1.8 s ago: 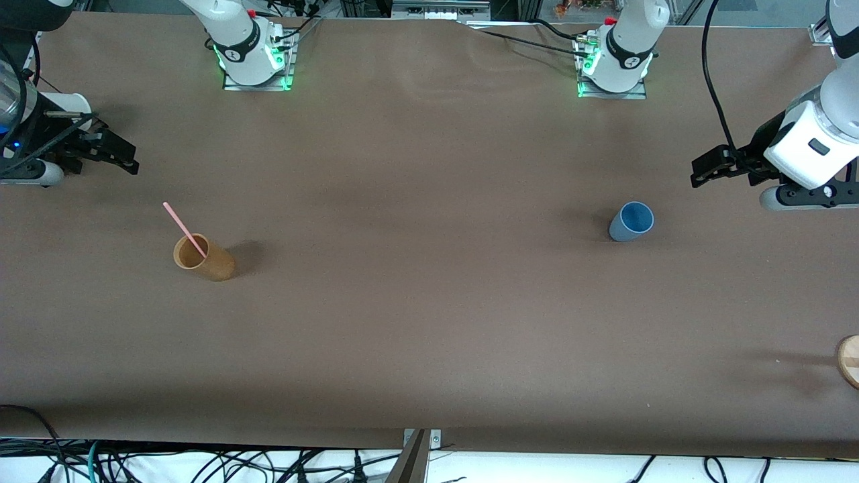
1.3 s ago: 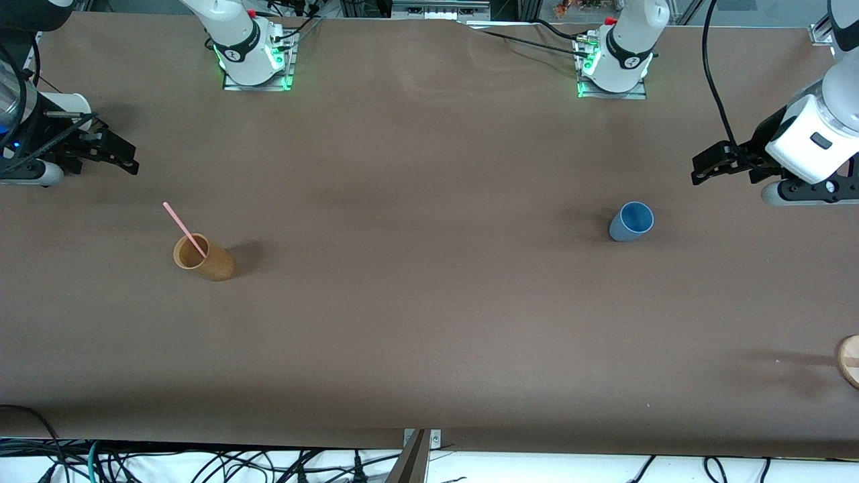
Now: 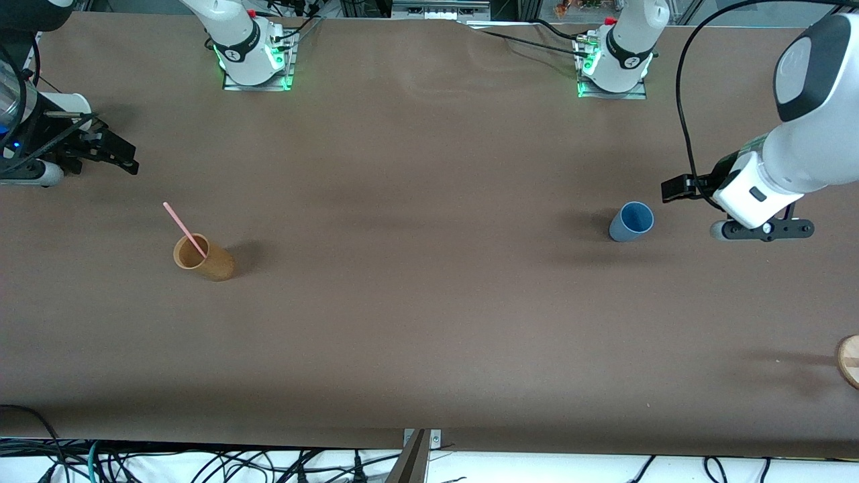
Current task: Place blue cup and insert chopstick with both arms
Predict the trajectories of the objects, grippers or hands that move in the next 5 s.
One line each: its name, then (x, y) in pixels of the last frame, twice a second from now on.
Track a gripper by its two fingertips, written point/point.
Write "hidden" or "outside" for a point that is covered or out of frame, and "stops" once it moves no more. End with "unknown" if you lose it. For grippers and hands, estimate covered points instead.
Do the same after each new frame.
blue cup: (631, 221) (631, 221) (631, 221) (631, 221) (631, 221) (631, 221) (631, 221) (634, 226) (626, 228) (549, 222) (435, 214)
robot's left gripper: (665, 197)/(714, 196) (667, 207)/(712, 209) (660, 212)/(700, 219) (653, 218)/(691, 225) (648, 227)/(684, 234) (641, 226)/(677, 233) (639, 226)/(669, 231) (649, 229)/(653, 229) (654, 225)/(656, 226) (566, 222)/(569, 222) (450, 208)/(452, 208)
robot's right gripper: (81, 169)/(134, 170) (81, 169)/(134, 170) (81, 169)/(134, 170) (81, 169)/(134, 170) (81, 169)/(134, 170) (81, 169)/(134, 170) (81, 169)/(134, 170) (81, 169)/(134, 170) (81, 169)/(134, 170) (83, 173)/(135, 174) (109, 208)/(162, 204)

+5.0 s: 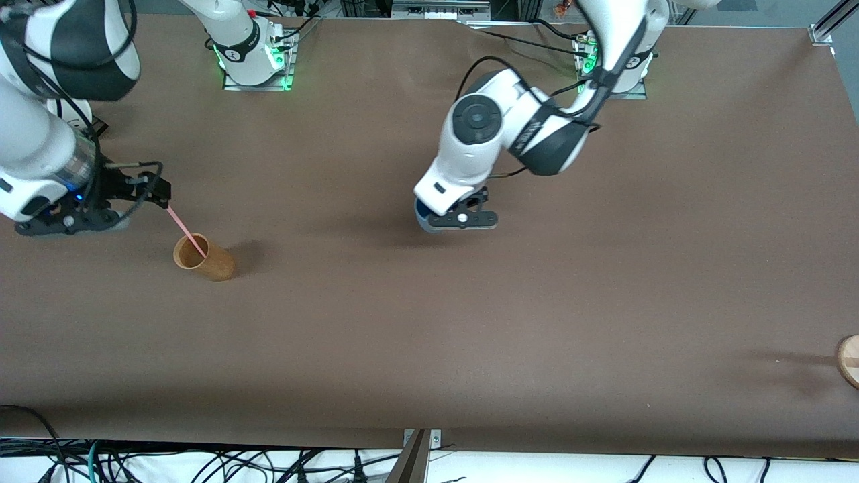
blue cup: (432, 213) hidden hidden hidden hidden (388, 225) stops
pink chopstick: (191, 236) (191, 236) (191, 236) (191, 236) (191, 236) (191, 236) (189, 236) (185, 235) (175, 227) (205, 215) (275, 202)
robot's left gripper: (448, 209)/(451, 209) (411, 215)/(413, 214) (399, 221)/(403, 221) (383, 230)/(413, 225) (426, 247)/(470, 242) (583, 246)/(632, 244) (713, 211)/(761, 206) (722, 177)/(770, 176) (713, 170)/(767, 171) stops
robot's right gripper: (110, 209)/(163, 205) (120, 234)/(168, 230) (143, 227)/(186, 223) (147, 222)/(188, 218) (161, 215)/(190, 212) (180, 212)/(184, 211) (179, 212)/(182, 211) (172, 207)/(175, 207) (159, 195)/(163, 194) (184, 181)/(188, 180) (253, 165)/(257, 164)

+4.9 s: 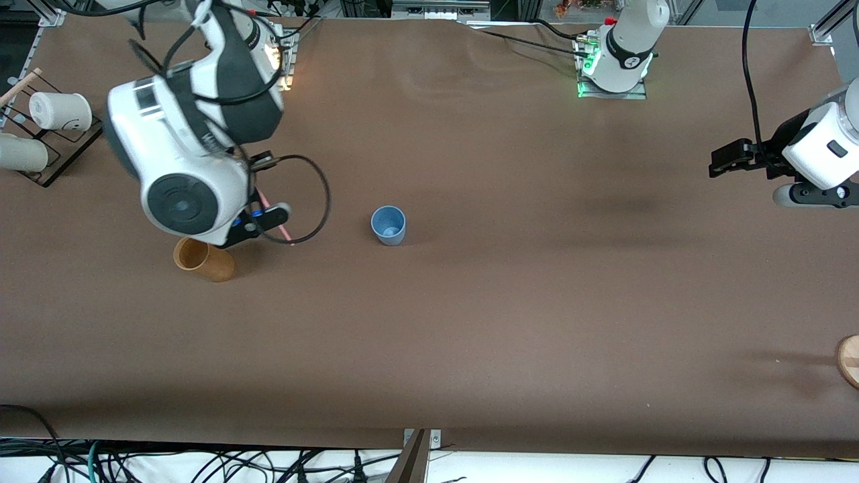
pink chopstick: (266, 204) (339, 193) (365, 192) (367, 196) (369, 201) (370, 203) hidden hidden hidden (372, 211) (372, 211)
robot's right gripper: (244, 167)/(248, 165) (310, 154)/(313, 152) (335, 156)/(338, 154) (339, 161)/(342, 158) (338, 165)/(341, 163) (341, 171)/(344, 169) (337, 184)/(351, 172) (325, 191)/(358, 165) (255, 201)/(296, 179) (188, 222)/(234, 206) (158, 201)/(208, 195)

